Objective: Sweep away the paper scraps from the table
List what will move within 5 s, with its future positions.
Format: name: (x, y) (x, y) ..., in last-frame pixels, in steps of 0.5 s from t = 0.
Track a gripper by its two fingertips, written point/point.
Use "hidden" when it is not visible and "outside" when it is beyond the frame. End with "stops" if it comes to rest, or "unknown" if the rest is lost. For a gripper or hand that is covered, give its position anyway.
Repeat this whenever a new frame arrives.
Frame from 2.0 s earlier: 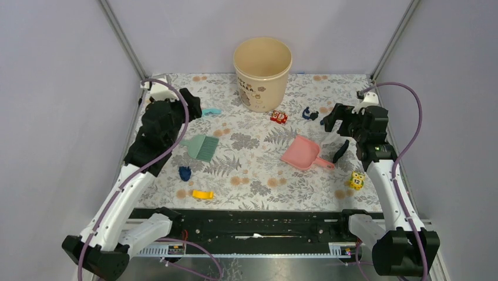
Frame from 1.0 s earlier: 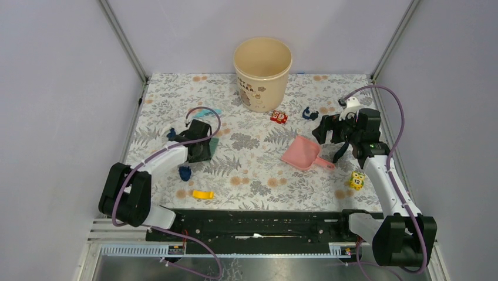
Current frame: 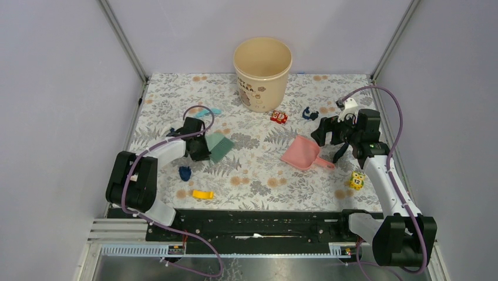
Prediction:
green hand brush: (217, 146) (254, 181) (254, 184) (254, 184) (254, 184) (254, 184) (254, 184) (254, 185) (254, 183) stops
robot's left gripper: (209, 158)/(209, 158) (240, 178)/(240, 178) (236, 168)/(244, 172) (218, 140)/(239, 143) (200, 133)/(221, 130) (207, 138)/(226, 134) (208, 140)/(226, 135) (225, 143)/(240, 140) (245, 158)/(257, 158) (251, 165)/(256, 165) (258, 165)/(258, 165)
robot's right gripper: (311, 134)/(329, 128) (311, 136)/(329, 130) (305, 144)/(318, 136) (282, 168)/(287, 152) (277, 172)/(272, 156) (279, 172)/(273, 160) (274, 171)/(270, 165) (279, 178)/(278, 174) stops

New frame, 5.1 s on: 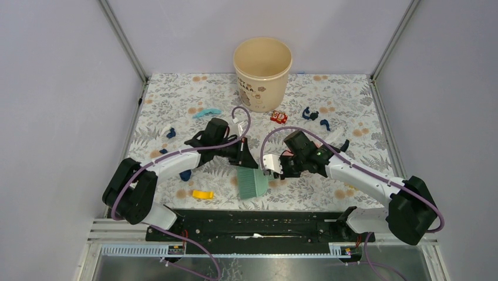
robot's left gripper: (258, 166)/(258, 166) (258, 163)/(258, 163) (253, 163)/(253, 163) (254, 160)/(254, 160) (252, 157)/(252, 157) (253, 148)/(258, 154) (258, 171)/(260, 175) (260, 179)/(260, 180) stops
robot's right gripper: (280, 175)/(279, 171) (275, 161)/(277, 145) (277, 152)/(284, 141) (276, 157)/(280, 148) (278, 159)/(278, 157) (282, 160)/(282, 160) (283, 168)/(283, 168) (280, 166)/(280, 160) (281, 170)/(280, 162) (280, 170)/(279, 165) (280, 169)/(280, 169)

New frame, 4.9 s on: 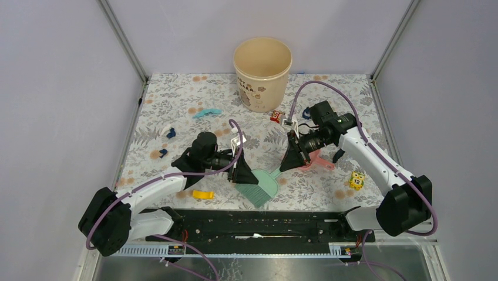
green hand brush: (261, 186) (288, 164) (354, 121) (362, 127) (362, 131) (360, 132) (350, 137) (337, 141) (327, 142) stops
pink dustpan: (305, 154) (305, 154) (305, 154) (305, 154) (305, 154) (293, 162) (274, 178) (266, 184) (268, 182) (271, 182) (275, 183)
robot's left gripper: (259, 180)/(259, 181) (240, 154)/(251, 159) (272, 152)/(283, 155) (305, 142)/(316, 144) (314, 150)/(321, 151) (309, 161)/(310, 161) (288, 189)/(288, 189) (274, 178)/(280, 187) (242, 173)/(252, 174) (249, 177)/(252, 177) (255, 176)/(255, 176)
robot's right gripper: (280, 169)/(280, 169) (295, 152)/(295, 151) (366, 121)/(367, 121) (372, 129)/(373, 129) (371, 132)/(372, 133) (370, 133)/(371, 133) (358, 138)/(359, 138) (348, 144)/(349, 144) (342, 145)/(342, 145) stops

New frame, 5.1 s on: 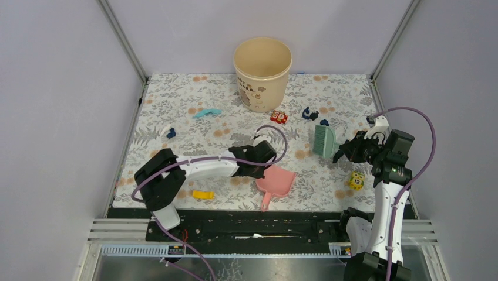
pink dustpan: (275, 183) (279, 175) stops
robot's left gripper: (258, 172)/(258, 172) (259, 159)/(268, 164) (250, 155)/(269, 166) (242, 167)/(262, 175) (235, 184)/(254, 191) (239, 183)/(258, 184) (248, 182)/(262, 181) (251, 189)/(265, 195) (252, 193)/(265, 198) (265, 194)/(280, 200) (265, 191)/(276, 195)

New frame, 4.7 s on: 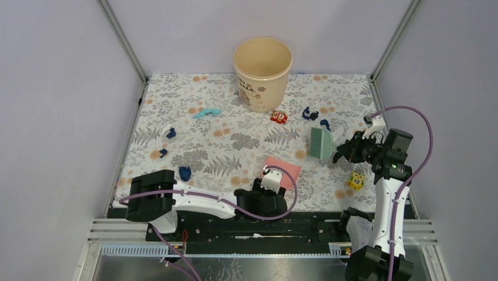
green hand brush: (324, 144) (323, 145) (323, 145) (323, 145) (331, 133) (381, 155) (375, 173) (340, 166) (357, 145) (369, 138) (331, 139)
pink dustpan: (280, 175) (280, 175) (280, 175) (276, 163) (278, 159) (276, 163) (275, 181) (275, 183) (275, 182) (288, 158) (300, 159)
yellow owl toy block: (356, 181) (356, 181) (356, 181) (356, 181) (356, 181) (356, 181) (356, 181) (325, 182) (320, 182) stops
white paper scrap: (333, 137) (333, 137) (333, 137) (333, 137) (333, 137) (333, 137) (333, 137) (333, 137) (333, 137) (332, 138) (315, 146)
robot's left gripper: (264, 195)/(278, 200) (264, 191)/(276, 195) (266, 195)/(275, 198) (257, 182)/(263, 186) (253, 172)/(257, 176) (248, 176)/(252, 181) (248, 191)/(251, 196) (248, 193)/(252, 198) (249, 191)/(252, 196) (270, 165)/(274, 170) (277, 166)/(280, 170)
robot's right gripper: (339, 147)/(339, 147) (339, 148)/(339, 147) (339, 148)/(339, 147) (339, 148)/(339, 148) (343, 140)/(344, 140) (388, 147)/(389, 146) (382, 166)/(383, 166) (352, 157)/(352, 157) (369, 140)/(370, 139) (376, 132)/(376, 132) (333, 130)/(333, 130)

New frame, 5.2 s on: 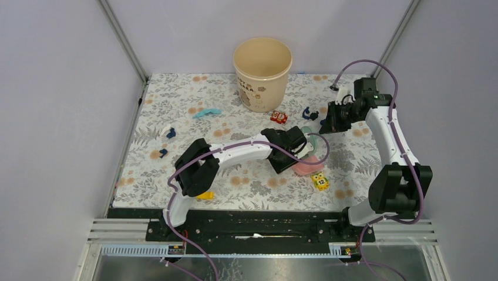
green hand brush: (312, 140) (328, 109) (337, 112) (305, 131) (302, 136) (314, 123) (330, 120) (309, 134) (317, 123) (339, 124) (331, 144)
pink dustpan: (305, 160) (300, 158) (294, 151) (294, 151) (293, 150) (291, 147) (291, 148) (291, 151) (288, 146) (293, 122) (296, 92)
long black paper scrap: hidden (303, 154) (299, 145) (297, 147) (287, 154) (285, 152) (284, 154) (283, 156) (283, 150) (286, 130) (289, 105)
white paper scrap: (306, 151) (304, 148) (300, 140) (299, 143) (294, 152) (295, 147) (296, 148) (296, 148) (294, 148) (297, 125) (301, 99)
crumpled dark blue paper scrap: (310, 114) (310, 114) (308, 115) (295, 123) hidden hidden hidden hidden hidden hidden (275, 132)
small dark blue paper scrap: (324, 124) (324, 124) (321, 125) (298, 128) hidden (306, 136) (316, 135) (301, 139) (296, 140) hidden (310, 128)
robot's left gripper: (277, 167)/(280, 172) (273, 166)/(277, 170) (268, 159)/(272, 163) (267, 160)/(271, 164) (267, 160)/(271, 164) (265, 155)/(268, 159) (263, 158)/(266, 162) (262, 163)/(265, 167) (262, 156)/(266, 160) (266, 142)/(270, 146) (270, 121)/(275, 124)
robot's right gripper: (321, 132)/(322, 132) (340, 102)/(341, 102) (341, 103)/(342, 103) (307, 121)/(308, 121) (305, 127)/(306, 127) (318, 112)/(319, 111) (336, 113)/(337, 112) (310, 124)/(311, 124) (326, 115)/(327, 115) (347, 121)/(347, 121) (340, 139)/(341, 139)

